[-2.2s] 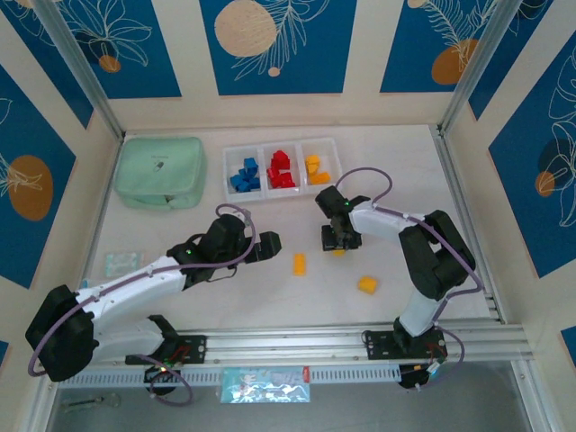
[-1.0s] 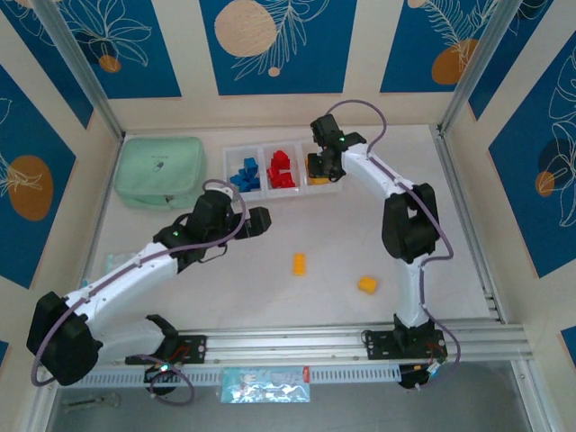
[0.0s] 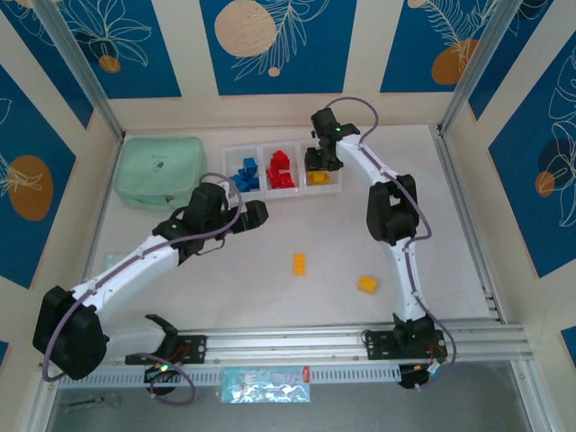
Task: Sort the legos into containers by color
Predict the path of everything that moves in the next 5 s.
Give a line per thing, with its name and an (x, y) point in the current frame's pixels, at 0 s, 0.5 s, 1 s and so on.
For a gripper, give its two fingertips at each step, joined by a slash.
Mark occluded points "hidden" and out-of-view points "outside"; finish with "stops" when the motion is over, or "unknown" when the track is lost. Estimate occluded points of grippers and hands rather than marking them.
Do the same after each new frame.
long yellow lego brick: (300, 264) (300, 264) (300, 264) (300, 264) (300, 264) (304, 250) (315, 206) (319, 172) (315, 166) stops
robot's left gripper: (237, 219)/(263, 210) (237, 226)/(263, 218) (231, 242)/(256, 236) (223, 255)/(249, 247) (222, 256)/(249, 248) (223, 255)/(249, 247) (229, 244)/(256, 236) (236, 230)/(262, 223) (238, 228)/(264, 219) (242, 226)/(267, 218) (255, 246)/(281, 244)
robot's right gripper: (312, 168)/(326, 167) (314, 178)/(329, 177) (302, 237)/(322, 234) (292, 262)/(313, 259) (294, 263)/(310, 261) (297, 261)/(307, 260) (312, 204)/(322, 204) (318, 163)/(328, 164) (312, 162)/(326, 163) (321, 176)/(339, 178) (338, 234)/(361, 237)

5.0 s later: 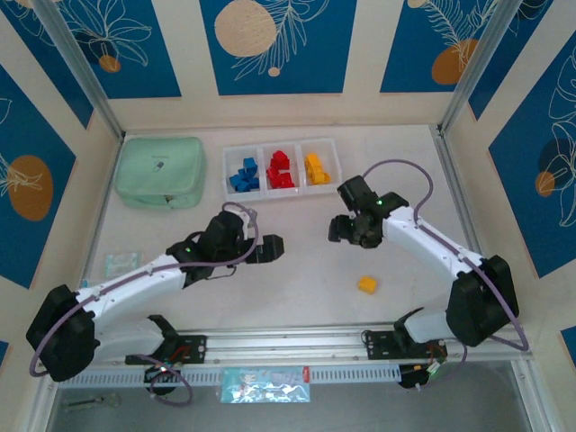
square yellow lego brick: (367, 284) (367, 284) (367, 285) (367, 285) hidden hidden hidden hidden (315, 157) stops
robot's left gripper: (255, 247)/(281, 245) (268, 256)/(293, 259) (267, 258)/(292, 263) (264, 258)/(291, 263) (258, 254)/(285, 258) (240, 239)/(269, 239) (222, 239)/(251, 234) (218, 239)/(247, 232) (211, 228)/(240, 221) (158, 214)/(191, 205) (166, 214)/(197, 214)
robot's right gripper: (338, 236)/(362, 239) (355, 273)/(385, 281) (355, 284)/(380, 293) (358, 284)/(373, 290) (354, 271)/(366, 275) (331, 218)/(342, 220) (318, 171)/(328, 172) (311, 157)/(325, 157) (325, 146)/(352, 149) (383, 201)/(413, 210) (365, 208)/(394, 208)

